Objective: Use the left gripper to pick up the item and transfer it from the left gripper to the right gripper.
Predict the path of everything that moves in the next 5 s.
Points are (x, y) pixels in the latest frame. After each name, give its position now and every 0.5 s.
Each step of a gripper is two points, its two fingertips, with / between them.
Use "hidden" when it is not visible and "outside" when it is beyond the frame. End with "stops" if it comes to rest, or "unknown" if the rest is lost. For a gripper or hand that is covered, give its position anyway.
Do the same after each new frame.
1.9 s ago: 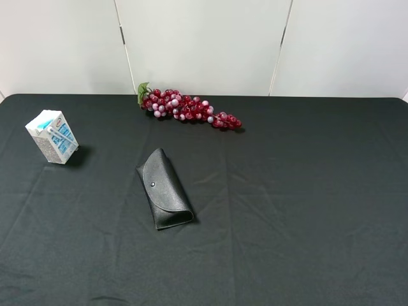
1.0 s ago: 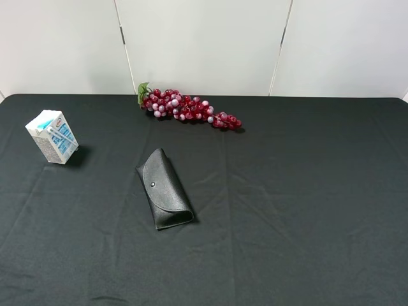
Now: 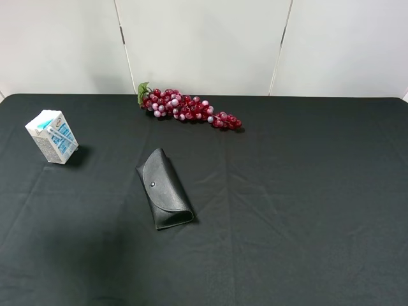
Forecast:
white and blue milk carton: (52, 136) (52, 136) (52, 136) (52, 136) (52, 136) (52, 137) (52, 137) (50, 131) (47, 110) (68, 96) (134, 100)
left gripper: outside (22, 96)/(0, 97) (51, 115)/(4, 116) (71, 125)/(20, 125) (75, 134)/(28, 134) (68, 133)/(33, 134) (61, 132)/(39, 132) (59, 127)/(37, 127) (56, 104)/(33, 104) (75, 86)/(51, 87) (139, 90)/(117, 92)

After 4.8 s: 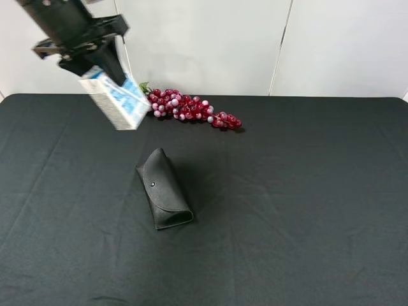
white and blue milk carton: (115, 96) (174, 109) (203, 131) (216, 128) (224, 117) (229, 108) (233, 100) (234, 100) (234, 102) stops
left gripper: (121, 85)/(98, 87) (177, 100)/(156, 103) (205, 121)/(185, 126) (217, 117)/(198, 125) (224, 106)/(206, 116) (230, 96)/(211, 109) (236, 87)/(217, 103) (237, 86)/(218, 102) (237, 88)/(217, 103) (241, 84)/(209, 107) (246, 81)/(204, 111)
right gripper: outside outside outside (336, 169)/(379, 113) (303, 159)/(343, 102) (250, 141)/(287, 85) (218, 138)/(258, 82) (215, 136)/(253, 86) (221, 129)/(249, 93) stops

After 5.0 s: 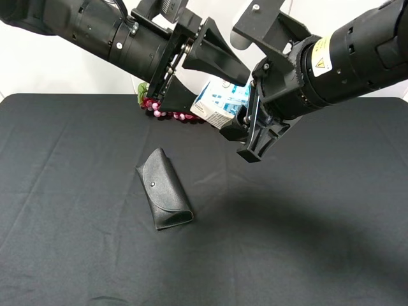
white and blue milk carton: (234, 104) (234, 104) (233, 104) (233, 104) (230, 106) (227, 107) (227, 109) (234, 120) (263, 134) (301, 146) (332, 158)
left gripper: (246, 81)/(204, 111) (182, 55)/(141, 82) (98, 22)/(59, 47) outside outside outside outside outside outside outside outside
right gripper: (220, 132)/(249, 96) (219, 131)/(249, 96) (219, 131)/(249, 96) (219, 131)/(248, 96) (215, 132)/(246, 97) (213, 133)/(244, 99) (212, 134)/(244, 100) (218, 142)/(251, 111) (246, 152)/(279, 127) (283, 160)/(315, 142) (313, 169)/(344, 157)

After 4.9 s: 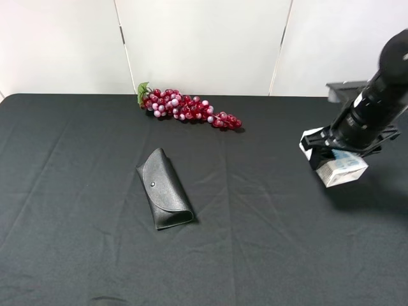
white and blue milk carton: (333, 157) (325, 167) (314, 173) stops
right gripper: (314, 167)/(345, 155) (306, 177)/(336, 166) (296, 174)/(339, 168) (301, 171)/(346, 166) (343, 148)/(397, 145) outside outside outside outside outside outside

